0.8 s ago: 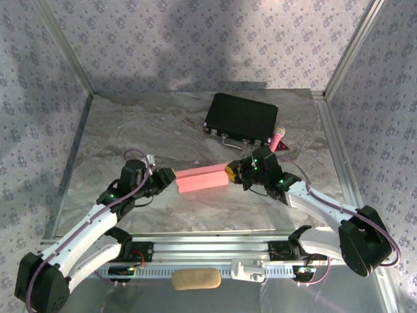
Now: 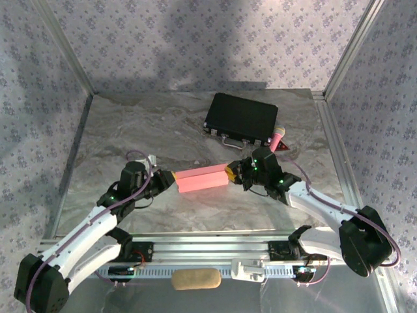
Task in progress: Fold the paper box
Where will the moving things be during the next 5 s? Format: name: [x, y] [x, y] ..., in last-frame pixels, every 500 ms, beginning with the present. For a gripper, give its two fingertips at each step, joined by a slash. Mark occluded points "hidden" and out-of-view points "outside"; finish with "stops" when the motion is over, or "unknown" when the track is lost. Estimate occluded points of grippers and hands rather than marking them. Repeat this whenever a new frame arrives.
pink paper box: [203, 178] [203, 179] [203, 179] [203, 179] [203, 178] [204, 178] [205, 178] [207, 179] [208, 181] stops
robot's left gripper: [174, 178]/[175, 177] [173, 177]/[174, 177] [174, 177]/[174, 177] [175, 176]/[175, 176] [176, 176]/[176, 176] [176, 176]/[176, 176] [176, 177]/[179, 175] [168, 178]/[176, 174] [167, 179]/[175, 176] [166, 182]/[174, 178] [145, 182]/[166, 176]
robot's right gripper: [227, 169]/[228, 172] [231, 165]/[235, 174] [229, 169]/[233, 176] [229, 171]/[230, 172] [226, 169]/[234, 179] [202, 167]/[210, 185] [201, 168]/[205, 181] [203, 168]/[208, 178] [210, 182]/[218, 196] [217, 174]/[236, 188] [266, 169]/[292, 175]

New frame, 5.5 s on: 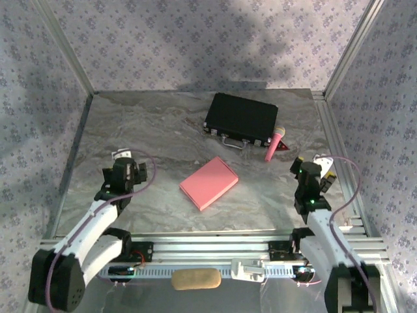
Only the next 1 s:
robot's left gripper: [114, 169]/[138, 165] [118, 157]/[141, 157] [116, 151]/[138, 149]
robot's right gripper: [303, 160]/[325, 172] [294, 153]/[316, 161] [284, 148]/[306, 152]

